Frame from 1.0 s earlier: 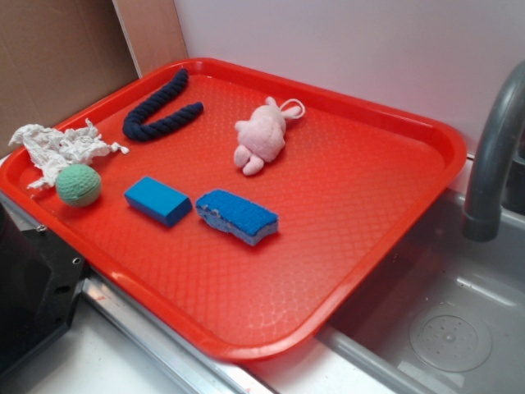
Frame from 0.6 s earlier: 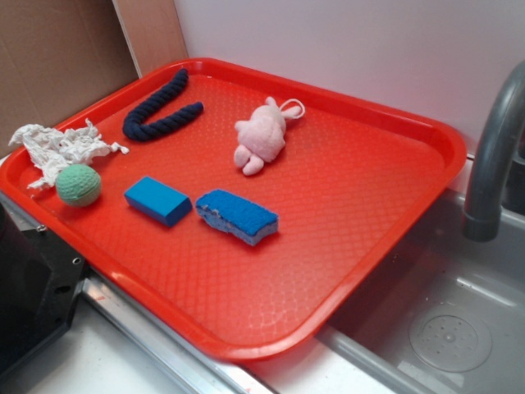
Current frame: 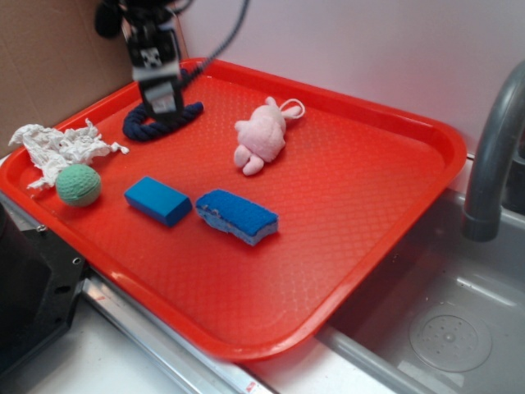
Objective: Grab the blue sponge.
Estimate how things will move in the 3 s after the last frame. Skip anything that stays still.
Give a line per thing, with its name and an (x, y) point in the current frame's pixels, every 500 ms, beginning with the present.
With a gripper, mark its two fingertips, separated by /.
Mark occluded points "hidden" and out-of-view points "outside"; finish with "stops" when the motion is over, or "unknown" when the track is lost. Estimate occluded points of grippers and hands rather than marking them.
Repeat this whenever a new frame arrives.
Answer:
blue sponge: (237, 217) (237, 217) (237, 217) (238, 215) (244, 209) (211, 192) (82, 71)
robot's right gripper: (176, 81)/(182, 114) (232, 129)/(205, 174) (234, 130)/(206, 175) (265, 189)/(227, 233) (275, 208)/(239, 243) (258, 218)/(232, 246) (123, 87)/(111, 113)

